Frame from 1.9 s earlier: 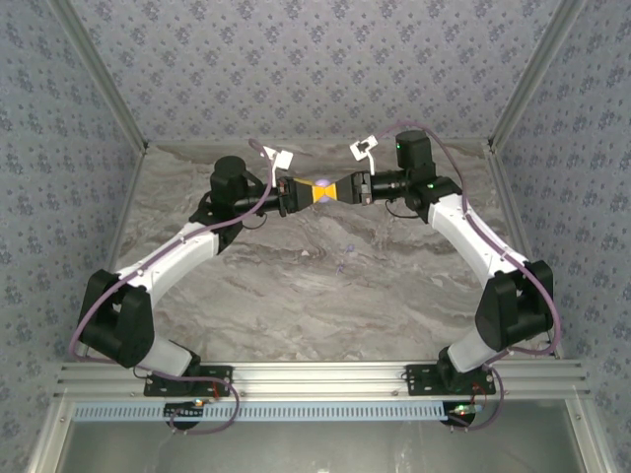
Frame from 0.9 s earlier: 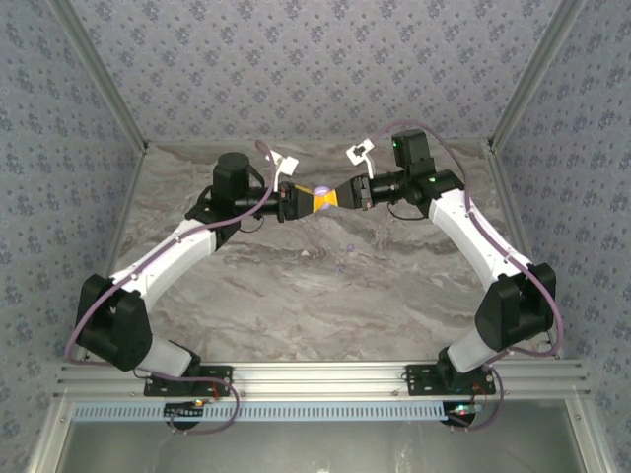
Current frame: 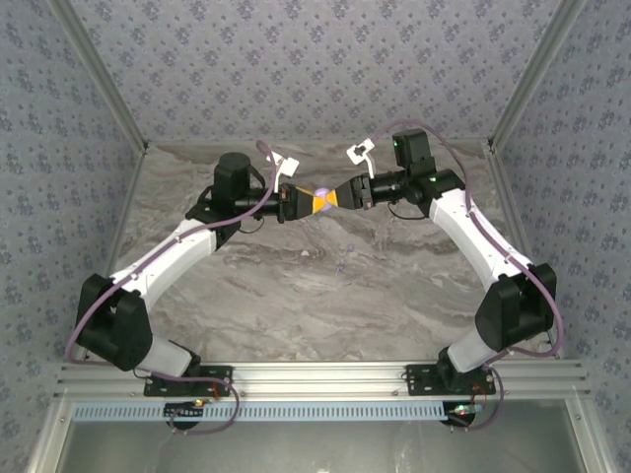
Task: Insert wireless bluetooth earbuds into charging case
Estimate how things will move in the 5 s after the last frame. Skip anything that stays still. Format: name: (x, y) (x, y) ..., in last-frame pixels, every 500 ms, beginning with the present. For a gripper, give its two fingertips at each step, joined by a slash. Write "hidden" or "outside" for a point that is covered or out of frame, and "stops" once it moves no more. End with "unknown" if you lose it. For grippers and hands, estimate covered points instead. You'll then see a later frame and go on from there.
purple charging case: (322, 200) (321, 198) (320, 197) (321, 198) (321, 200) (321, 203) (320, 211) (320, 217) (321, 219) (322, 221) (324, 224)
robot's left gripper: (322, 199)/(323, 201) (324, 200)/(327, 203) (326, 201)/(329, 204) (327, 201)/(329, 204) (326, 202)/(329, 205) (327, 206)/(329, 208) (324, 215)/(326, 220) (327, 217)/(329, 223) (329, 220)/(330, 226) (328, 223)/(330, 229) (330, 228)/(331, 235)
robot's right gripper: (327, 199)/(330, 197) (328, 197)/(330, 196) (328, 196)/(329, 195) (328, 198)/(329, 197) (328, 200)/(330, 198) (327, 205)/(330, 202) (333, 208)/(341, 201) (327, 222)/(335, 213) (327, 222)/(337, 213) (328, 219)/(340, 210) (330, 215)/(342, 206)

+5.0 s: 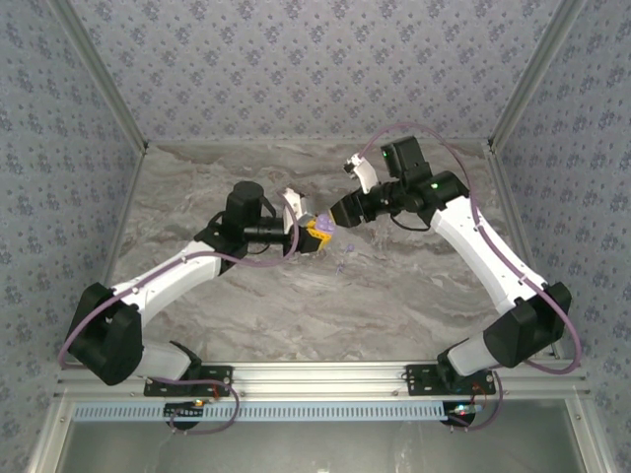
robot's right gripper: (330, 215)/(343, 206) (336, 210)/(351, 203) (361, 213)/(378, 210) (355, 240)/(365, 240) (351, 254)/(356, 254) (353, 251)/(356, 251) (352, 248)/(355, 248) (350, 245)/(354, 245) (348, 243)/(354, 243) (345, 246)/(356, 247) (342, 241)/(352, 242)

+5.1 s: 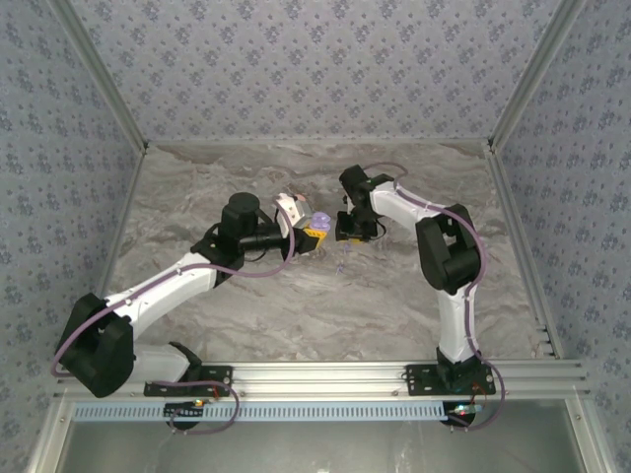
robot's left gripper: (324, 226)/(326, 232) (323, 225)/(326, 231) (323, 226)/(326, 232) (322, 228)/(325, 234) (322, 228)/(324, 234) (320, 223)/(323, 229) (315, 224)/(319, 227) (314, 221)/(319, 224) (320, 220)/(324, 223) (325, 217)/(329, 221) (330, 214)/(333, 218)
robot's right gripper: (341, 241)/(351, 242) (341, 243)/(351, 244) (340, 247)/(350, 247) (341, 247)/(350, 247) (343, 247)/(349, 247) (347, 245)/(353, 246) (350, 235)/(356, 236) (349, 219)/(355, 220) (346, 205)/(351, 205) (328, 195)/(334, 194) (321, 200)/(327, 199)

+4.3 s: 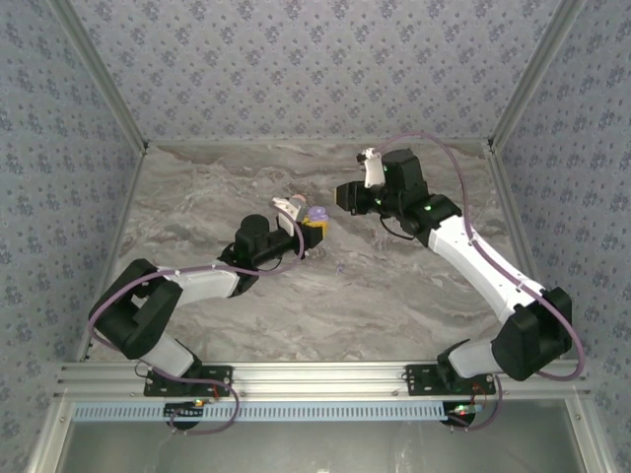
robot's right gripper: (335, 194)/(341, 193) (323, 199)/(328, 198) (321, 201)/(326, 199) (321, 201)/(327, 199) (321, 201)/(326, 199) (320, 201)/(327, 199) (320, 204)/(329, 201) (320, 207)/(330, 203) (319, 209)/(328, 205) (319, 208)/(329, 204) (351, 201)/(365, 198)

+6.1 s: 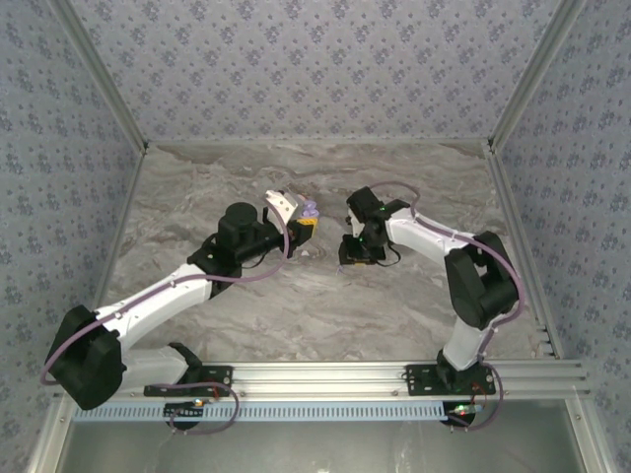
robot's right gripper: (344, 263)/(354, 264) (338, 265)/(347, 265) (336, 266)/(346, 267) (337, 268)/(344, 268) (341, 264)/(346, 263) (339, 263)/(350, 260) (340, 259)/(350, 256) (341, 262)/(348, 259) (343, 262)/(349, 260) (344, 260)/(348, 259) (347, 241)/(352, 241)

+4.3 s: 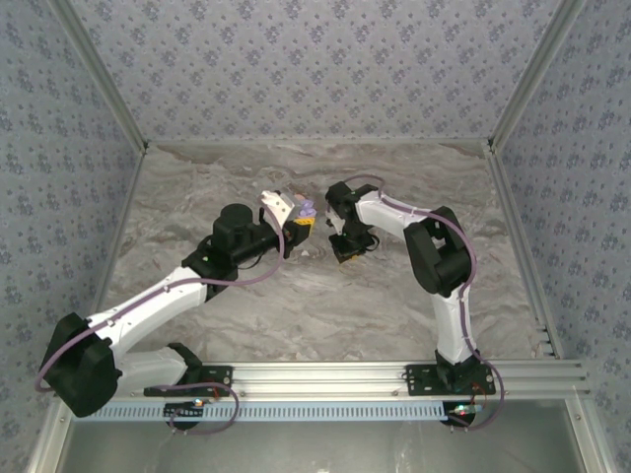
purple earbud: (304, 212) (304, 216) (306, 220) (308, 215) (314, 217) (314, 207) stops
purple earbud: (343, 263) hidden (346, 228) (341, 210) (328, 203) (322, 202) stops
robot's left gripper: (308, 212)/(313, 217) (309, 218)/(313, 221) (313, 222)/(317, 225) (315, 215)/(320, 219) (323, 218)/(327, 221) (325, 208)/(329, 211) stops
robot's right gripper: (343, 261)/(348, 260) (346, 254)/(351, 253) (344, 220)/(348, 221) (340, 202)/(343, 202) (326, 195)/(330, 194) (321, 194)/(324, 193) stops

